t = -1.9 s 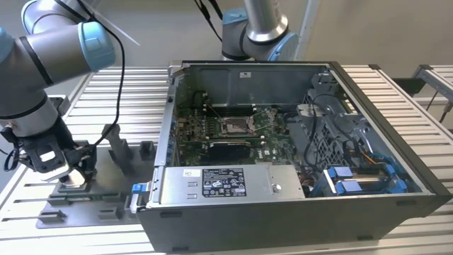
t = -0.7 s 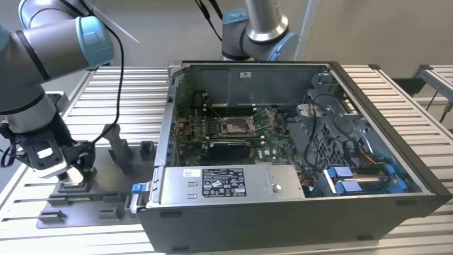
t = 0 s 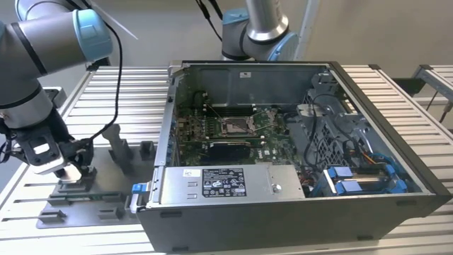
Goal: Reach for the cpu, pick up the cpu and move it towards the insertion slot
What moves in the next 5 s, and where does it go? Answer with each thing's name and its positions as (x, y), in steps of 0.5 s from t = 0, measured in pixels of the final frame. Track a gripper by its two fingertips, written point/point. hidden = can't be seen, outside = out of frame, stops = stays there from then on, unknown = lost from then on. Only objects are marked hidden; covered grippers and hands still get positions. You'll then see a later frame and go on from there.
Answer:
square silver CPU chip: (71, 175) (69, 172) (67, 170) (66, 168) (64, 166) (63, 164) (62, 162) (61, 161) (60, 159) (58, 157) (56, 155)
gripper: (78, 173)/(78, 173) (77, 171)/(77, 171) (75, 169)/(75, 169) (74, 167)/(74, 167) (73, 165)/(73, 165) (71, 163)/(71, 163) (70, 161)/(70, 161) (69, 159)/(69, 159) (68, 158)/(68, 158) (66, 156)/(66, 156) (65, 154)/(65, 154)

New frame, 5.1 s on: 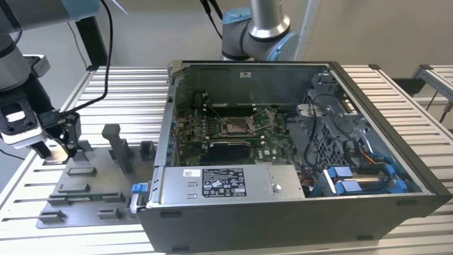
square silver CPU chip: (56, 154) (55, 153) (53, 151) (52, 150) (51, 149) (50, 147) (48, 145) (47, 143) (43, 139) (38, 132) (34, 127)
gripper: (65, 154)/(65, 154) (64, 152)/(64, 152) (63, 151)/(63, 151) (61, 149)/(61, 149) (60, 147)/(60, 147) (59, 146)/(59, 146) (58, 144)/(58, 144) (56, 141)/(56, 141) (53, 136)/(53, 136) (48, 130)/(48, 130) (44, 124)/(44, 124)

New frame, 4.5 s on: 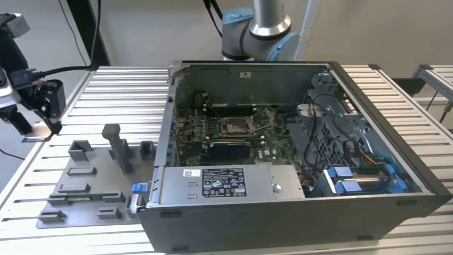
square silver CPU chip: (38, 132) (34, 127) (29, 121) (25, 115) (24, 113) (28, 112) (40, 112) (52, 111) (64, 111) (75, 110) (86, 110)
gripper: (48, 130)/(48, 130) (44, 124)/(44, 124) (40, 119)/(40, 119) (36, 113)/(36, 113) (34, 111)/(34, 111) (38, 111)/(38, 111) (51, 110)/(51, 110) (62, 110)/(62, 110) (74, 110)/(74, 110) (85, 109)/(85, 109) (97, 109)/(97, 109)

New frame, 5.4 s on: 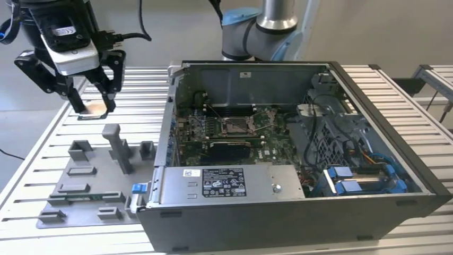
square silver CPU chip: (94, 110) (108, 109) (118, 109) (126, 108) (135, 108) (143, 108) (151, 107) (159, 107) (170, 107) (183, 106) (196, 105)
gripper: (105, 108)/(105, 108) (115, 108)/(115, 108) (124, 108)/(124, 108) (134, 107)/(134, 107) (142, 107)/(142, 107) (150, 107)/(150, 107) (158, 107)/(158, 107) (166, 106)/(166, 106) (176, 106)/(176, 106) (189, 106)/(189, 106) (202, 105)/(202, 105)

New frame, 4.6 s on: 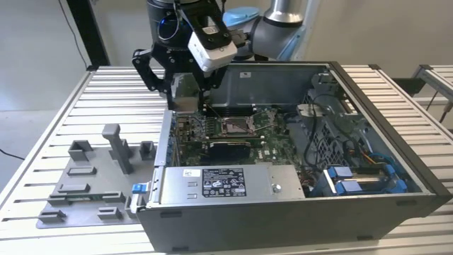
square silver CPU chip: (185, 106) (199, 105) (212, 104) (226, 104) (239, 103) (247, 101) (250, 100) (250, 100) (250, 99) (249, 96) (248, 93)
gripper: (192, 106)/(192, 106) (205, 105)/(205, 105) (217, 105)/(217, 105) (229, 104)/(229, 104) (242, 102)/(242, 102) (250, 100)/(250, 100) (253, 100)/(253, 100) (253, 100)/(253, 100) (253, 101)/(253, 101) (253, 99)/(253, 99) (251, 94)/(251, 94)

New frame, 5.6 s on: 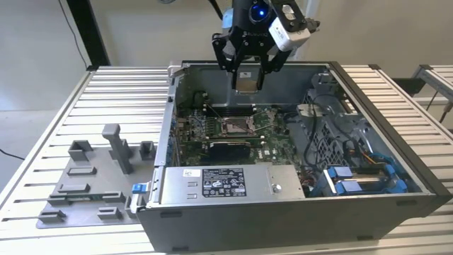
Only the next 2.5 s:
square silver CPU chip: (246, 86) (245, 79) (244, 74) (242, 69) stops
gripper: (249, 86)/(249, 86) (248, 80)/(248, 80) (246, 75)/(246, 75) (245, 70)/(245, 70) (244, 67)/(244, 67) (245, 66)/(245, 66)

